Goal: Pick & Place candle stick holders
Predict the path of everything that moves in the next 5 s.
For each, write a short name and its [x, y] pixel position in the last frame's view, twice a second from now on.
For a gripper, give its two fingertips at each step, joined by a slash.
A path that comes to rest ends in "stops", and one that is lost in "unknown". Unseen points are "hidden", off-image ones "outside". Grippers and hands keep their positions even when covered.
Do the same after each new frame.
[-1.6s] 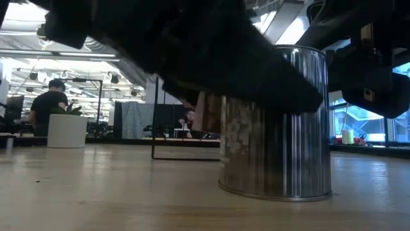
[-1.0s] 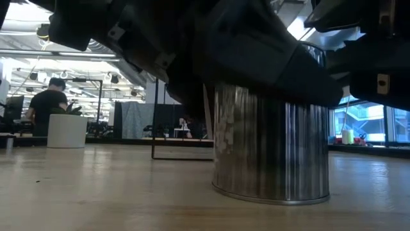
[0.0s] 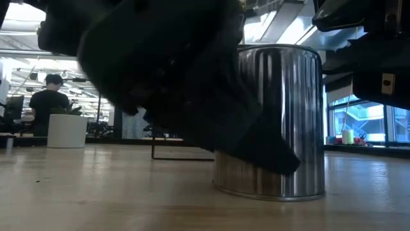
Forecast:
ribbed silver cylindrical candle holder: [269, 122] [263, 122] [261, 122] [238, 103] [181, 44] [162, 16] [174, 4] [198, 20] [197, 28] [196, 37] [195, 43]
robot's left gripper: [261, 160]/[292, 166] [274, 143]/[315, 132] [274, 148]/[315, 133] [263, 144]/[301, 108] [206, 84]/[217, 42] [183, 47]/[184, 10] [183, 1]/outside [204, 35]/[220, 18] [201, 57]/[217, 41] [201, 66]/[216, 51] [199, 68]/[216, 54]
robot's right gripper: [317, 27]/[323, 72] [298, 34]/[306, 76] [293, 36]/[301, 77] [295, 33]/[303, 75] [307, 39]/[314, 81] [311, 49]/[319, 89] [306, 59]/[314, 95] [298, 60]/[306, 95] [295, 60]/[302, 94] [290, 61]/[298, 93] [290, 61]/[299, 93]

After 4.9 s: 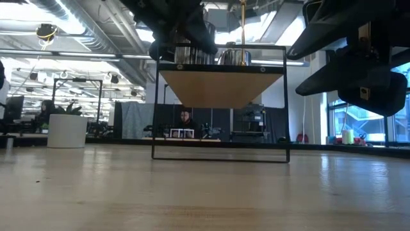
ribbed silver cylindrical candle holder: [195, 44] [194, 43] [194, 42] [193, 41] [192, 41] [191, 41] [190, 41] stops
robot's left gripper: [200, 67]/[216, 53] [199, 66]/[214, 53] [200, 64]/[214, 52] [201, 62]/[213, 51] [197, 65]/[210, 55] [195, 65]/[210, 56] [193, 63]/[207, 51] [190, 59]/[203, 42] [180, 57]/[192, 42] [164, 53]/[169, 29] [81, 61]/[55, 15]
robot's right gripper: [290, 61]/[299, 93] [290, 61]/[299, 93] [290, 61]/[298, 94] [290, 61]/[299, 94] [290, 61]/[299, 94] [286, 62]/[295, 94] [286, 63]/[295, 94] [287, 68]/[296, 98] [288, 70]/[297, 100] [289, 75]/[298, 104] [287, 75]/[297, 103]

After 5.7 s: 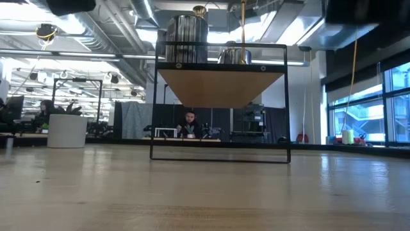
ribbed silver cylindrical candle holder: [187, 41] [187, 41] [187, 41] [197, 42] stops
robot's left gripper: [89, 9]/outside [125, 1]/outside [173, 8]/outside [193, 15]/outside outside outside outside [200, 9]/[201, 9] [193, 15]/[193, 15] [185, 23]/[185, 23] [183, 23]/[183, 23]

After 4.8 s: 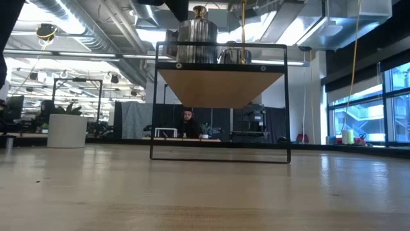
robot's left gripper: [184, 23]/[184, 23] [184, 24]/[184, 24] [183, 29]/[183, 29] outside outside outside stops
robot's right gripper: outside outside outside outside outside outside outside outside [316, 14]/[316, 14] [331, 42]/[331, 42] [336, 48]/[336, 48]

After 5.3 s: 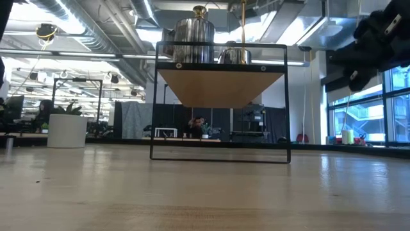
robot's left gripper: outside outside outside outside outside outside outside outside [99, 26]/[99, 26] [85, 33]/[85, 33] [86, 62]/[86, 62]
robot's right gripper: [328, 59]/[328, 59] [322, 73]/[322, 73] stops

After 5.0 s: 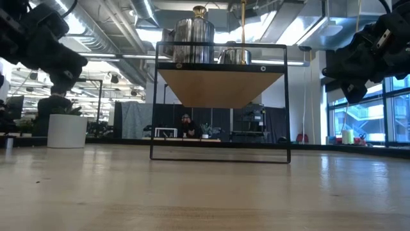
robot's left gripper: [86, 62]/[86, 62] [85, 75]/[85, 75] [100, 67]/[100, 66] [96, 71]/[96, 71] [91, 83]/[91, 83] stops

